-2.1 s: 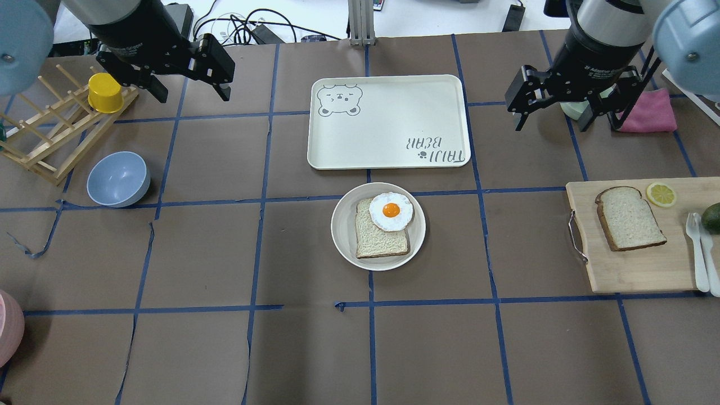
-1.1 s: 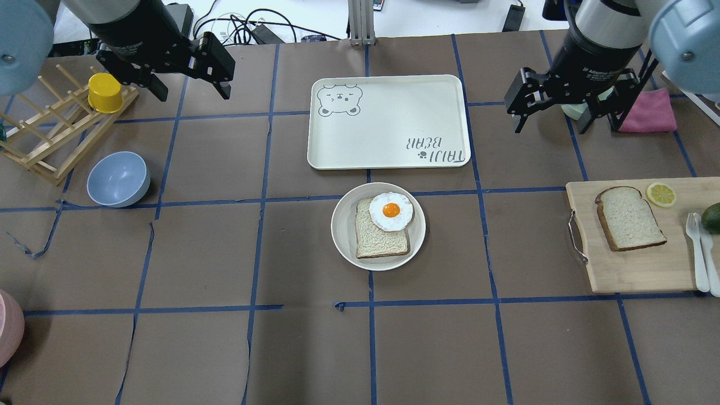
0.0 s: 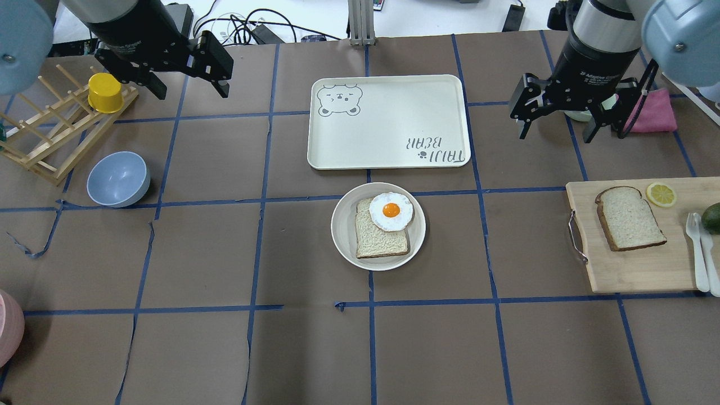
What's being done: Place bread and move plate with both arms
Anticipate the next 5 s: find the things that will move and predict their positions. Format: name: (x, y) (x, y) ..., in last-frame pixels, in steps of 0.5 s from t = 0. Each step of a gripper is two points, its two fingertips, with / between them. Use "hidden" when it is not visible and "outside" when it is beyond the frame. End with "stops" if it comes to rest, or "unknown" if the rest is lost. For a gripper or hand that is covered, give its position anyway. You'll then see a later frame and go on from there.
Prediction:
robot's right gripper: (524, 135)/(583, 139) (507, 124)/(566, 128) (503, 125)/(563, 130) (503, 131)/(562, 136) (513, 139)/(574, 141) (522, 142)/(581, 148) (565, 152)/(619, 166) (578, 169)/(620, 181) (582, 180)/(619, 189) (587, 188)/(621, 195) (592, 193)/(617, 198)

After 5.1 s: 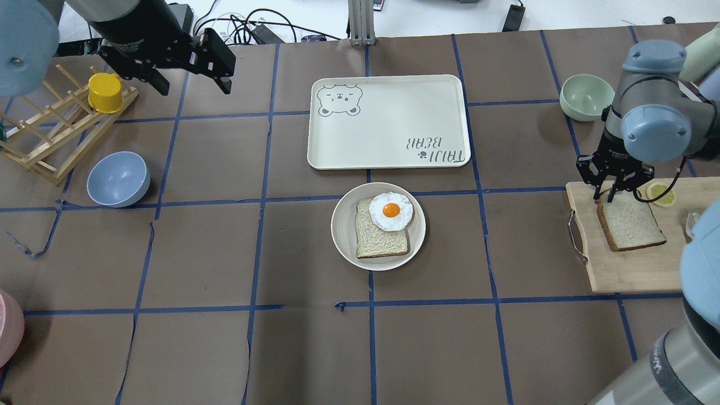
bread slice with dark crust: (629, 218) (631, 219) (631, 217) (619, 204) (606, 181) (525, 179) (433, 180) (393, 201) (390, 210) (390, 213) (384, 213)
robot's right gripper: (595, 194)/(613, 198) (602, 197)/(604, 197) (608, 193)/(609, 193) (610, 178)/(611, 178) (597, 150)/(598, 151) (520, 137)/(522, 138) (429, 145)/(430, 146) (387, 169)/(388, 170) (383, 180)/(384, 181) (383, 185)/(384, 186) (371, 174)/(386, 183)

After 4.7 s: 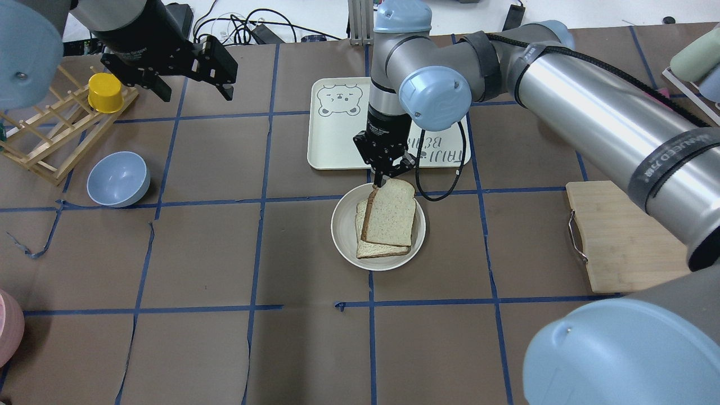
bread slice with dark crust: (389, 213) (380, 213) (379, 213) (379, 213) (379, 213) (379, 213) (379, 213) (379, 213) (379, 213) (378, 213) (378, 196)
round white plate: (378, 226) (378, 226) (378, 226) (378, 226) (378, 226) (378, 226) (378, 226) (378, 226) (378, 226) (378, 226) (379, 209)
pale bread slice: (381, 228) (381, 228) (381, 228) (381, 228) (381, 228) (381, 228) (381, 228) (381, 228) (381, 228) (381, 228) (383, 211)
fried egg: hidden (391, 211) (391, 211) (391, 211) (391, 211) (391, 211) (391, 211) (391, 211) (391, 211) (391, 211) (391, 194)
robot's left gripper: (172, 97)/(229, 95) (172, 97)/(228, 95) (172, 97)/(228, 95) (183, 105)/(239, 101) (256, 146)/(306, 139) (288, 184)/(331, 175) (295, 203)/(336, 192) (302, 220)/(340, 210) (312, 229)/(346, 219) (326, 229)/(339, 225) (334, 232)/(336, 232)
robot's right gripper: (381, 183)/(382, 184) (366, 165)/(391, 180) (407, 113)/(450, 131) (467, 114)/(518, 125) (488, 137)/(544, 143) (495, 142)/(553, 147) (500, 142)/(560, 146) stops

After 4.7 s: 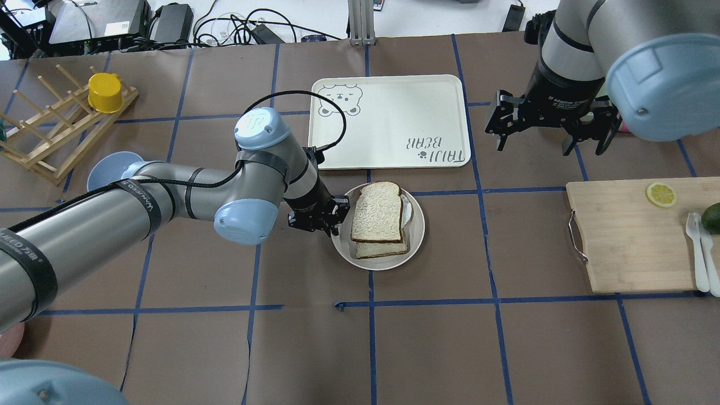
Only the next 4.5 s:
bread slice with dark crust: (377, 213) (378, 185) (380, 158) (381, 136) (384, 119) (386, 103) stops
round white plate: (378, 226) (380, 198) (383, 171) (385, 148) (388, 129) (391, 111) stops
pale bread slice: (381, 228) (384, 201) (386, 173) (388, 150) (390, 132) (393, 114) stops
fried egg: (390, 211) (391, 183) (392, 154) (393, 132) (395, 114) (396, 98) stops
robot's left gripper: (331, 232)/(336, 231) (337, 223)/(339, 222) (337, 194)/(339, 194) (340, 145)/(342, 145) (347, 121)/(349, 120) (349, 119)/(351, 118) (332, 112)/(350, 104) (247, 91)/(292, 90) (199, 126)/(251, 133) (191, 146)/(245, 152)

